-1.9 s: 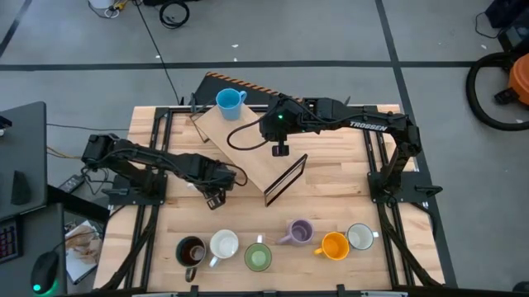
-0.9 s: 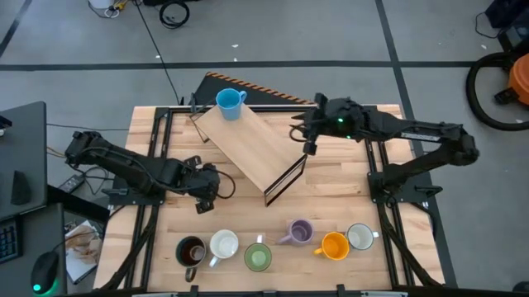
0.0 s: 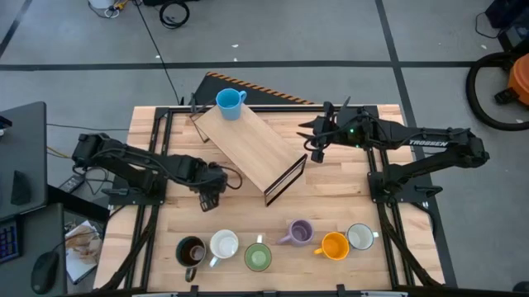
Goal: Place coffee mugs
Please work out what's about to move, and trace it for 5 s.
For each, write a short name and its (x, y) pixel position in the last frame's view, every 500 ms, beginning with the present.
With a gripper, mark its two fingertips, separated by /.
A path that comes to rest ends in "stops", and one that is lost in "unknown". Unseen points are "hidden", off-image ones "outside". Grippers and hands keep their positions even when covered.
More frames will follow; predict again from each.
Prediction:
purple mug with white handle: (203, 183) hidden hidden hidden hidden (203, 119) (203, 118) (203, 117) stops
robot's left gripper: (208, 184)/(212, 194) (208, 189)/(211, 197) (206, 186)/(206, 187) (202, 166)/(202, 166) (206, 137)/(206, 137) (209, 131)/(210, 132) (211, 131)/(211, 133) (210, 125)/(211, 130) (212, 120)/(214, 127) stops

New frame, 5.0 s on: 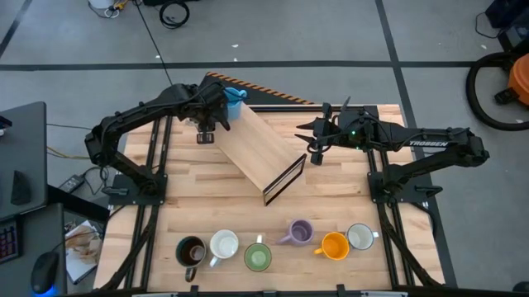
white patterned mug: (360, 237) (360, 237) (360, 237) (360, 237) (360, 237) (360, 237) hidden hidden (360, 236) (356, 224) (347, 198)
robot's left gripper: (213, 118)/(213, 125) (211, 113)/(211, 123) (219, 120)/(220, 132) (221, 161)/(221, 172) (227, 155)/(226, 166) (228, 147)/(227, 158) (227, 141)/(226, 152) stops
robot's right gripper: (295, 134)/(296, 127) (295, 134)/(296, 127) (295, 134)/(296, 127) (295, 147)/(296, 140) (305, 179)/(305, 172) (334, 213)/(334, 207) (351, 239)/(352, 233) (354, 250)/(357, 241) (358, 253)/(361, 244) (363, 241)/(364, 240) (356, 217)/(357, 216)

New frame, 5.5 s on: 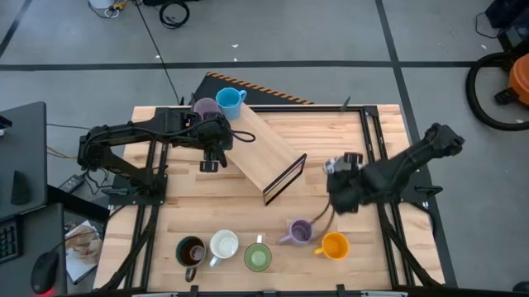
white patterned mug: (338, 171) (314, 142) (284, 132) (272, 132) (269, 131) (267, 130) (265, 128) (262, 125) (260, 124) (257, 122) (254, 120)
robot's right gripper: (340, 180)/(340, 179) (321, 144)/(321, 142) (292, 143)/(292, 141) (278, 137)/(277, 135) (277, 140)/(277, 139) (273, 140)/(272, 136) (269, 139)/(266, 132) (266, 136)/(262, 127) (264, 134)/(259, 127) (258, 134)/(252, 128) (254, 131)/(248, 124)

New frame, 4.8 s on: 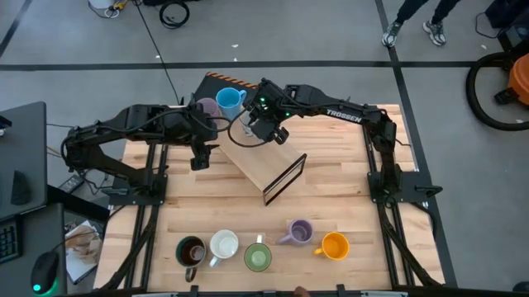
robot's left gripper: (218, 133)/(219, 145) (218, 133)/(219, 145) (218, 133)/(219, 145) (217, 133)/(219, 145) (217, 133)/(218, 145) (223, 132)/(224, 144) (221, 165)/(222, 176) (221, 188)/(223, 199) (211, 221)/(215, 231) stops
robot's right gripper: (255, 132)/(249, 126) (253, 127)/(247, 121) (252, 126)/(246, 119) (254, 123)/(249, 116) (259, 118)/(255, 109) (273, 118)/(273, 108) (298, 129)/(299, 122) (305, 149)/(306, 142) (304, 151)/(306, 145) (302, 154)/(303, 148) (300, 154)/(302, 148)

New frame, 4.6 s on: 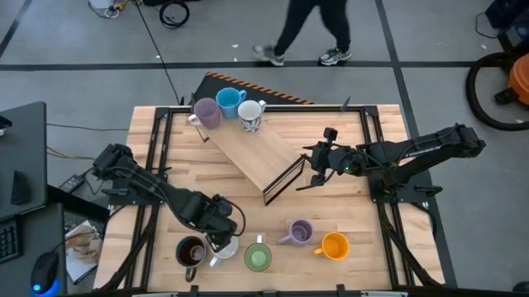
pale blue and white mug: (224, 245) (224, 245) (224, 245) (225, 242) (219, 227) (213, 200) (214, 169) (221, 137) (221, 133) (222, 128) (222, 128)
robot's left gripper: (210, 224)/(216, 233) (213, 224)/(218, 233) (216, 226)/(220, 232) (221, 225)/(222, 228) (222, 218)/(222, 219) (212, 188)/(212, 189) (212, 154)/(212, 155) (217, 124)/(217, 125) (218, 118)/(218, 119) (219, 112)/(220, 116) (218, 103)/(220, 111)

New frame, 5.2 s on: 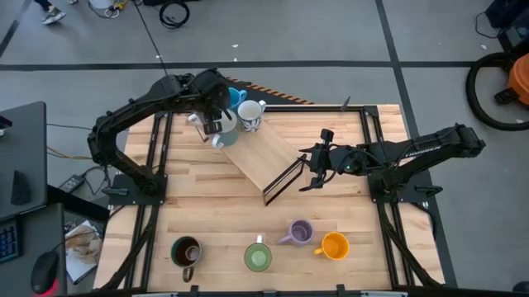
robot's left gripper: (220, 104)/(221, 111) (234, 119)/(234, 128) (231, 151)/(230, 160) (224, 149)/(223, 156) (227, 148)/(227, 155) (227, 151)/(226, 158) (219, 147)/(219, 153) (216, 142)/(215, 148) (215, 141)/(215, 148) (211, 141)/(212, 148) (201, 145)/(204, 151)
robot's right gripper: (298, 157)/(299, 151) (297, 157)/(299, 151) (297, 157)/(298, 150) (296, 158)/(297, 151) (296, 158)/(297, 151) (296, 159)/(297, 152) (296, 159)/(297, 152) (296, 159)/(297, 152) (288, 153)/(290, 147) (272, 146)/(274, 140) (256, 139)/(261, 130)

